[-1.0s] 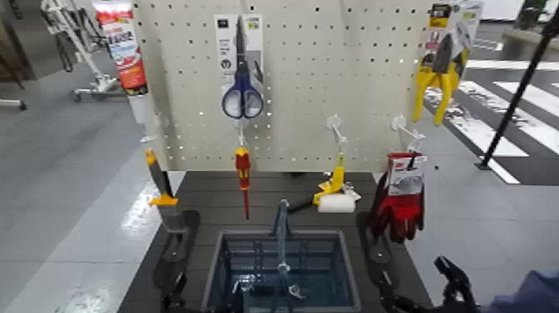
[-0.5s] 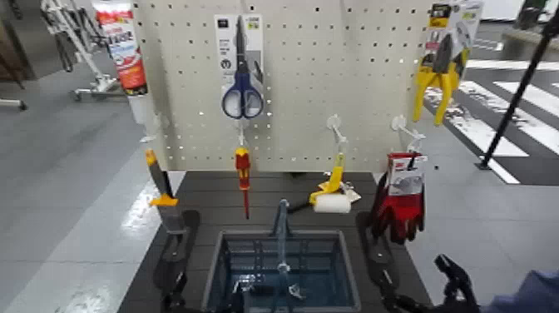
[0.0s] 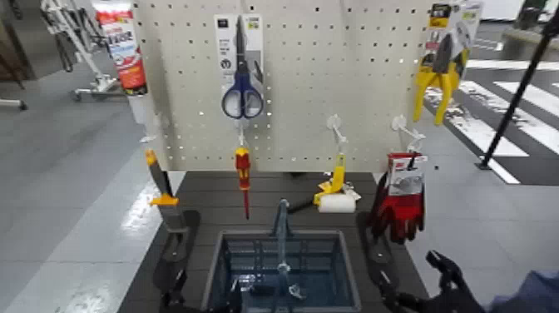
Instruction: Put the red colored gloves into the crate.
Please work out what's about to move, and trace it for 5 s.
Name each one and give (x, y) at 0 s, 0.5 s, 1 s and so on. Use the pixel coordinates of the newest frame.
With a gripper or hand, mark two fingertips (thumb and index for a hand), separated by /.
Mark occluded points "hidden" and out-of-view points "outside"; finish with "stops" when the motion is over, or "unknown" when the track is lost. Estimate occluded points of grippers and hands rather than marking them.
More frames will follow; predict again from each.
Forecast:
red work gloves: (400, 198) (400, 198) (400, 198) (400, 198) (400, 198) (400, 198) (400, 198) (392, 193) (391, 188) (393, 181) (387, 176)
robot's right gripper: (384, 281)/(432, 259) (425, 233)/(471, 212) (429, 202)/(467, 181) (422, 189)/(452, 168) (411, 187)/(435, 165) (399, 186)/(420, 164) (388, 187)/(405, 165) (385, 176)/(392, 168) (389, 172)/(390, 170) (394, 163)/(395, 162) (388, 156)/(389, 154)

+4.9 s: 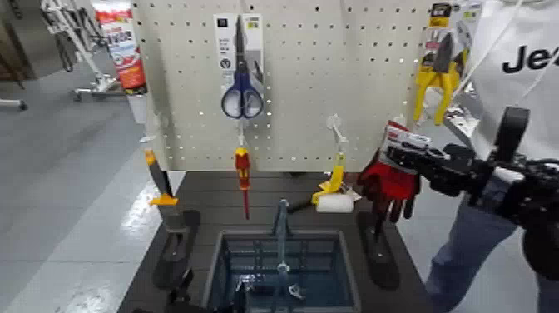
red work gloves: (391, 172) (369, 192) (347, 226) (330, 245) (317, 262) (311, 270) (280, 285) (276, 288) (272, 292) stops
packaged black and yellow tool: (327, 196) hidden (522, 92) hidden hidden hidden hidden hidden hidden hidden hidden
human hand: outside (404, 118)/(395, 125) (511, 58)/(505, 43) outside outside outside (458, 144)/(440, 145) outside outside outside outside
robot's right gripper: (392, 153)/(393, 152) (369, 172)/(370, 171) (346, 203)/(347, 201) (327, 227)/(328, 225) (310, 245)/(311, 243) (313, 255)/(316, 250) (316, 269)/(331, 246) (330, 269)/(353, 239) (368, 258)/(411, 238) (381, 278)/(437, 256) (387, 293)/(448, 272)

